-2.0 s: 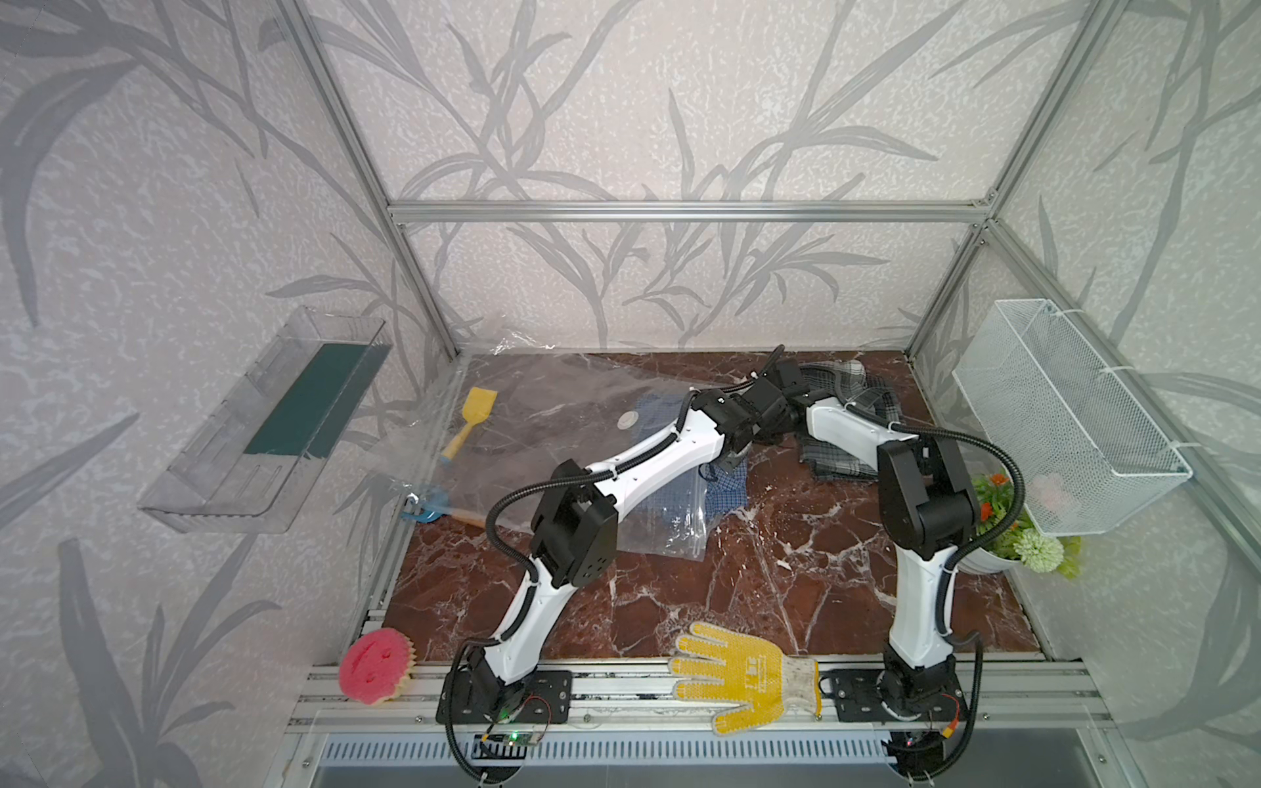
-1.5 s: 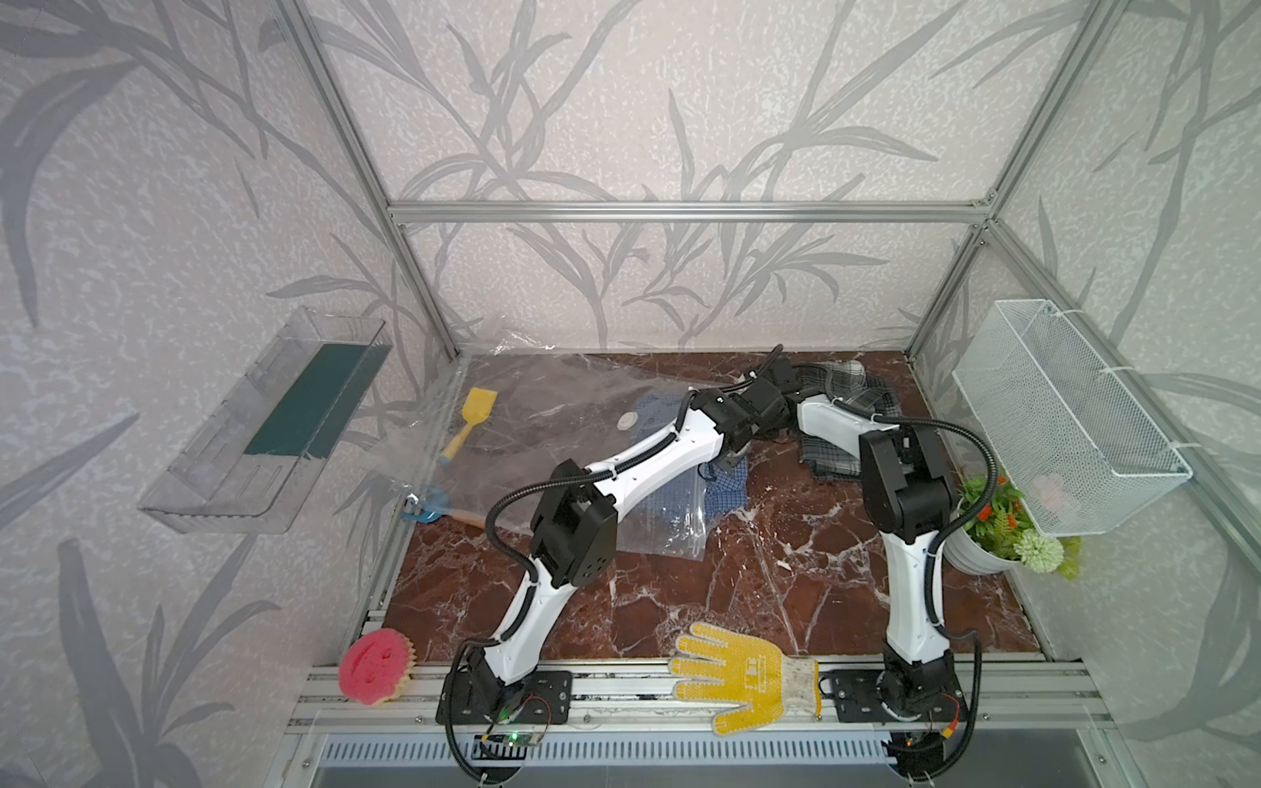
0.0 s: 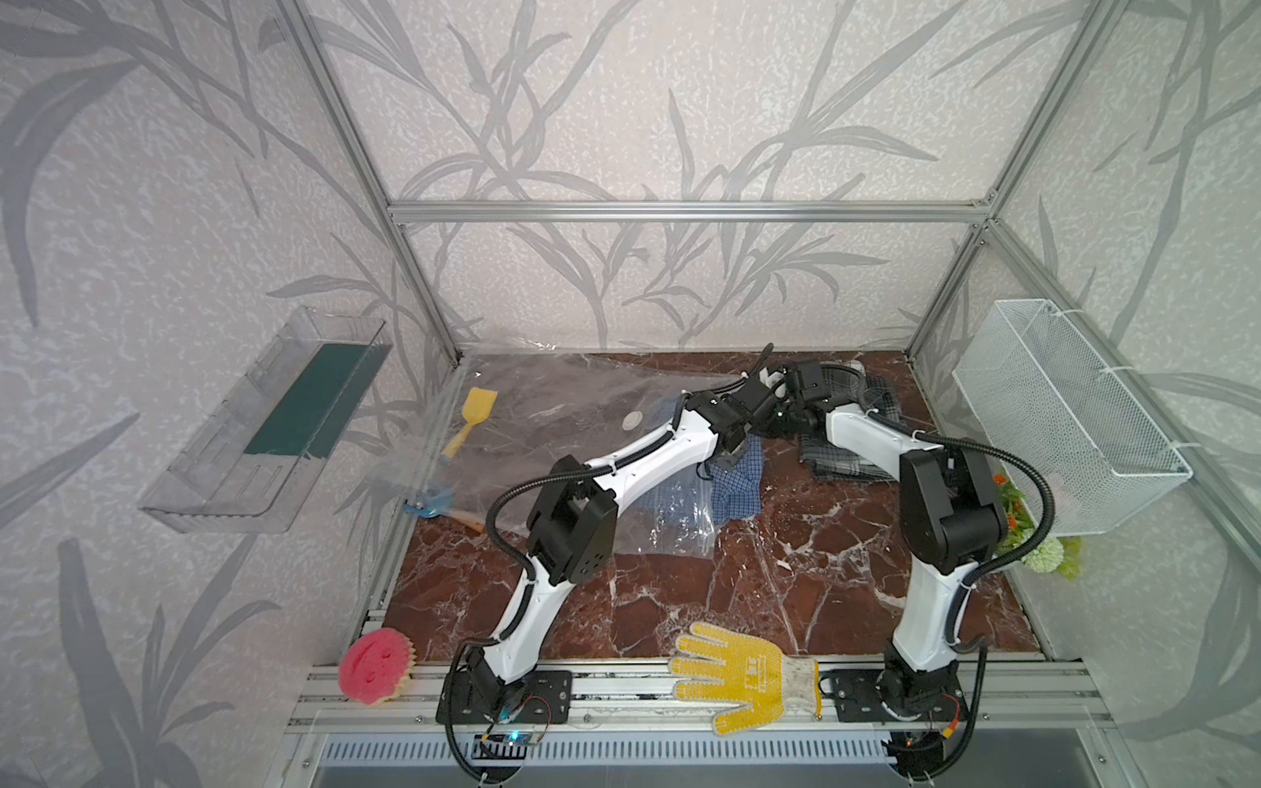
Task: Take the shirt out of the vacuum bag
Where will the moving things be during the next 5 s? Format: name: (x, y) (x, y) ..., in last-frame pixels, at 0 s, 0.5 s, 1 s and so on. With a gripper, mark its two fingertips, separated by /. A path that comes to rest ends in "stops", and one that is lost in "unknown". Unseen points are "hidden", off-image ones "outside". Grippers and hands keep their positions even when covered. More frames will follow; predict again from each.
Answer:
blue checked shirt: (703, 459) (713, 469) (713, 469) (713, 469) (732, 463) (774, 446) (803, 437) (823, 419) (833, 414) stops
robot's left gripper: (711, 445)/(711, 445) (701, 447)/(701, 447) (702, 447)/(702, 447) (702, 447)/(702, 447) (696, 448)/(696, 448) (691, 445)/(691, 445) (689, 444)/(689, 444) (683, 447)/(683, 447) stops
robot's right gripper: (741, 422)/(741, 422) (749, 454)/(761, 457) (742, 442)/(758, 448) (744, 450)/(746, 451) (755, 424)/(757, 425) (793, 400)/(795, 401) (819, 387)/(820, 387) (835, 363)/(837, 364) (848, 368)/(850, 368) (860, 372)/(862, 372) (860, 376)/(873, 377)

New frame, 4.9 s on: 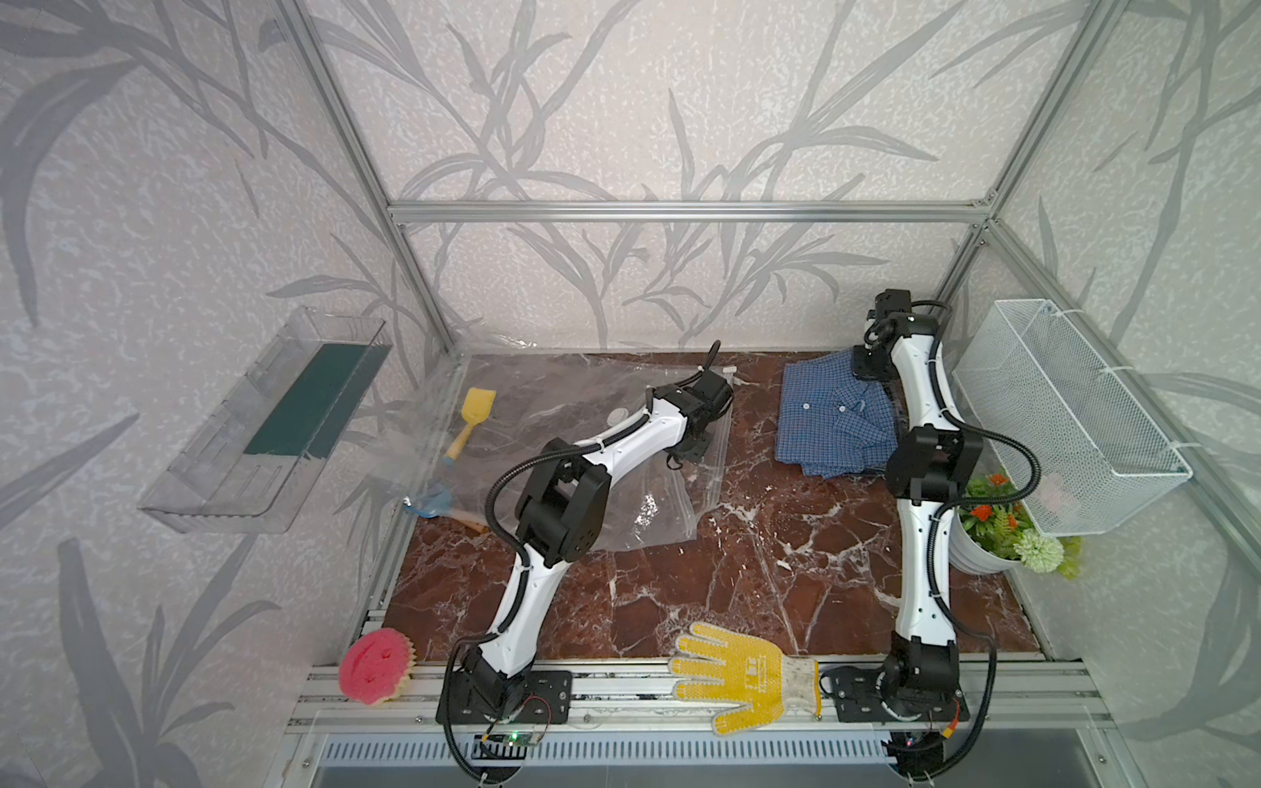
robot's left gripper: (677, 446)/(677, 446) (680, 446)/(680, 446) (689, 447)/(689, 447) (688, 444)/(688, 444) (689, 444)/(689, 444) (690, 445)/(690, 445) (692, 440)/(692, 440) (691, 425)/(691, 425) (662, 366)/(690, 375) (533, 421)/(568, 416) (475, 470)/(512, 455)
robot's right gripper: (863, 374)/(869, 375) (853, 376)/(882, 377) (799, 390)/(828, 389) (817, 423)/(844, 423) (800, 406)/(822, 402) (790, 426)/(813, 420) (813, 407)/(838, 407) (814, 409)/(837, 413) (826, 378)/(852, 381) (814, 433)/(844, 434) (833, 458)/(874, 461)

